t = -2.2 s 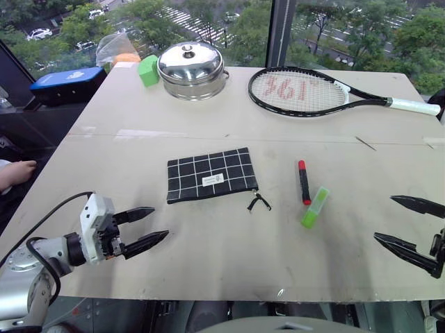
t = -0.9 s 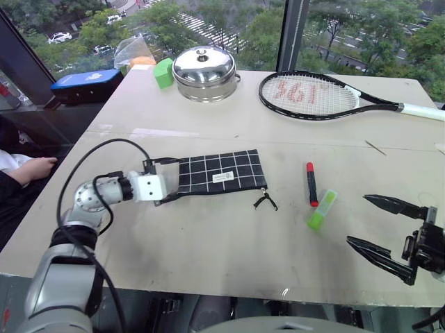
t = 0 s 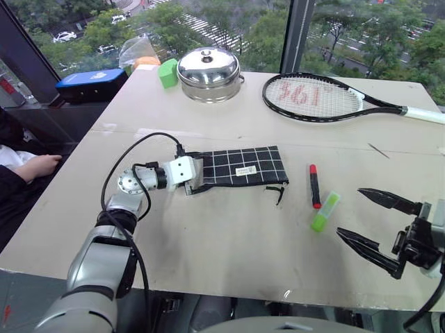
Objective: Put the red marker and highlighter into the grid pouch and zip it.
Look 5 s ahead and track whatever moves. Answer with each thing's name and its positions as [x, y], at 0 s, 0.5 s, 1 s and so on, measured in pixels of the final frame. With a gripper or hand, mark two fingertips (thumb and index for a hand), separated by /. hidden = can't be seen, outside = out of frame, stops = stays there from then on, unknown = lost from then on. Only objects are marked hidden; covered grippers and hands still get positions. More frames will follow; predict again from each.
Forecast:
black grid pouch: [244, 167] [245, 169] [247, 171] [248, 173] [244, 172] [245, 171] [250, 170] [254, 171] [258, 172] [266, 171] [270, 168]
red and black marker: [314, 187] [312, 186] [308, 184] [305, 183] [300, 183] [296, 182] [295, 182] [295, 182] [295, 182] hidden hidden
green highlighter: [325, 212] [323, 211] [320, 210] [316, 209] stops
left gripper: [212, 155]/[213, 186] [215, 165]/[217, 187] [219, 176]/[220, 189] [222, 188]/[224, 191] [219, 188]/[221, 192] [220, 188]/[221, 191] [224, 185]/[225, 188] [226, 184]/[227, 187] [228, 183]/[229, 187] [235, 182]/[236, 185] [240, 180]/[241, 183]
right gripper: [357, 189]/[337, 230] [338, 188]/[322, 218] [314, 186]/[305, 203] [290, 185]/[287, 188] [287, 183]/[283, 188] [285, 179]/[277, 186] [286, 173]/[277, 179] [285, 176]/[282, 179] [277, 182]/[274, 185] [263, 182]/[260, 185] [246, 187]/[243, 190]
human hand: [61, 157]/[58, 162] [55, 160]/[52, 165] [49, 163]/[46, 168] [43, 166]/[40, 171] [41, 167]/[38, 172] stops

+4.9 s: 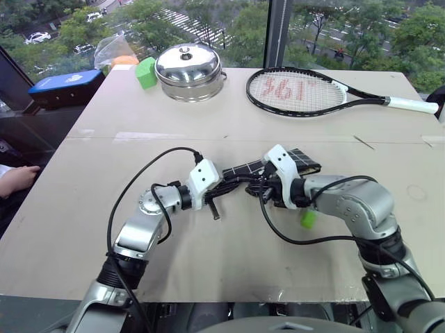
black grid pouch: [271, 169] [269, 166] [270, 162] [269, 160] [269, 160] [262, 161] [254, 159] [245, 157] [245, 156] [250, 153] [253, 158]
red and black marker: hidden hidden [300, 182] [300, 182] [300, 182] [300, 182] [300, 182] [300, 182] [288, 181] [311, 168] [288, 169]
left gripper: [239, 180]/[241, 184] [241, 179]/[243, 182] [244, 176]/[246, 179] [245, 174]/[246, 177] [243, 175]/[245, 178] [242, 176]/[243, 178] [234, 173]/[235, 176] [223, 170]/[225, 173] [223, 167]/[225, 170] [227, 166]/[228, 169] [231, 173]/[232, 176]
right gripper: [248, 187]/[245, 189] [250, 184]/[244, 188] [294, 166]/[278, 172] [288, 156]/[285, 159] [290, 155]/[288, 157] [278, 149]/[265, 167] [286, 143]/[265, 170] [300, 144]/[277, 171] [287, 174]/[282, 179] [316, 167]/[311, 173] [312, 169]/[305, 183]

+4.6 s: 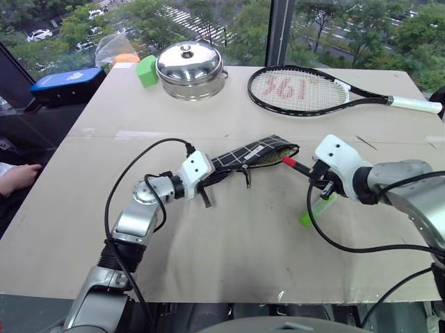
black grid pouch: [254, 155] [253, 158] [253, 161] [257, 163] [262, 166] [273, 163] [273, 164] [272, 166] [273, 165] [273, 161] [274, 160]
red and black marker: [306, 171] [284, 168] [261, 165] [264, 166] [270, 166] hidden hidden hidden hidden hidden hidden
green highlighter: [318, 210] [319, 210] [321, 210] [316, 207] [311, 198] [307, 181] [308, 174] [309, 170] hidden [285, 162] [286, 161]
left gripper: [230, 169]/[232, 172] [231, 174]/[232, 178] [232, 180]/[233, 183] [233, 179]/[235, 183] [237, 179]/[239, 182] [246, 174]/[247, 178] [248, 178]/[249, 181] [249, 179]/[251, 183] [252, 177]/[254, 181] [249, 174]/[250, 177] [249, 173]/[250, 175]
right gripper: [314, 170]/[309, 177] [311, 169]/[304, 185] [309, 167]/[299, 192] [322, 194]/[324, 216] [318, 193]/[318, 204] [317, 180]/[312, 191] [317, 172]/[313, 183] [310, 166]/[306, 177] [285, 163]/[280, 176] [295, 172]/[278, 193] [267, 168]/[253, 178]
human hand: [41, 166]/[38, 171] [42, 161]/[39, 167] [43, 157]/[40, 162] [38, 161]/[36, 166] [41, 163]/[38, 168] stops

